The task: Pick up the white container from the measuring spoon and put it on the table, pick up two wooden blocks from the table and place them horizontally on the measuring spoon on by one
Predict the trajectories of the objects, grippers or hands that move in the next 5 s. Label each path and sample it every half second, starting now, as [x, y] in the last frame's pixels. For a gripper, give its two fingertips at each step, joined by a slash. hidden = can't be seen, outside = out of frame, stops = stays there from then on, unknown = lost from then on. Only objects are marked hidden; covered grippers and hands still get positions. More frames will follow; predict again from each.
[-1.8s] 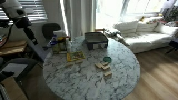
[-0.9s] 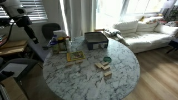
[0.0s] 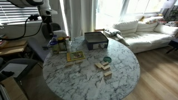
white cylindrical container: [68, 41] [68, 41] [68, 41] [68, 41] [68, 41] [68, 41] [68, 41] [68, 41] [68, 41] [69, 36] [71, 33]
gripper: [53, 37]/[52, 35] [53, 37]/[54, 34] [60, 38]/[61, 34] [64, 40]/[65, 35] [65, 40]/[65, 35] [67, 40]/[66, 36] [68, 41]/[67, 37] [69, 41]/[68, 39] [69, 40]/[69, 39] [69, 35]/[69, 33] [72, 32]/[71, 30]

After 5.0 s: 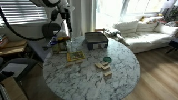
white cylindrical container: [71, 33] [74, 47] [77, 60] [80, 63] [82, 66] stops
gripper: [72, 32]/[71, 30] [76, 47]/[77, 45] [76, 59]/[77, 56] [75, 62]/[78, 59] [72, 62]/[78, 56] [63, 62]/[71, 58] [63, 63]/[71, 58] [63, 65]/[72, 62] [66, 65]/[74, 63] stops

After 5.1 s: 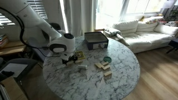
wooden block: [70, 63] [70, 56] [65, 44] [63, 39] [66, 39] [68, 39] [68, 39] stops
gripper: [66, 65]/[74, 63] [67, 59]/[73, 56] [63, 46]/[68, 43] [60, 41]/[65, 38] [63, 41]/[68, 38] [66, 42]/[70, 39] [65, 41]/[70, 39] [65, 42]/[69, 39] [65, 42]/[70, 39] stops

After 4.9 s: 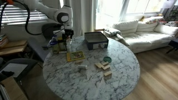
gripper: [66, 42]/[71, 39] [68, 41]/[74, 38] [73, 50]/[80, 47] [73, 59]/[81, 56] [74, 61]/[81, 58] [74, 62]/[82, 59] [76, 62]/[83, 59] stops

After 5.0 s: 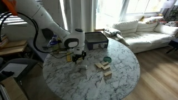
wooden block: [79, 62] [79, 62] [79, 62] [78, 60] [74, 47] [67, 41] [65, 39] [66, 39] [67, 38] stops
gripper: [76, 64]/[83, 60] [75, 64]/[82, 61] [75, 65]/[81, 61] [75, 64]/[81, 60] [72, 51]/[77, 47] [62, 41]/[66, 38] [61, 40]/[66, 37] [63, 40]/[68, 38] [64, 40]/[69, 38] stops

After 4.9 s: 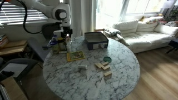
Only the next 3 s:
gripper: [65, 41]/[70, 38] [65, 40]/[71, 38] [66, 39]/[71, 35] [70, 36]/[72, 32] [69, 34]/[67, 30] [66, 33]/[61, 28] [62, 33]/[56, 27]

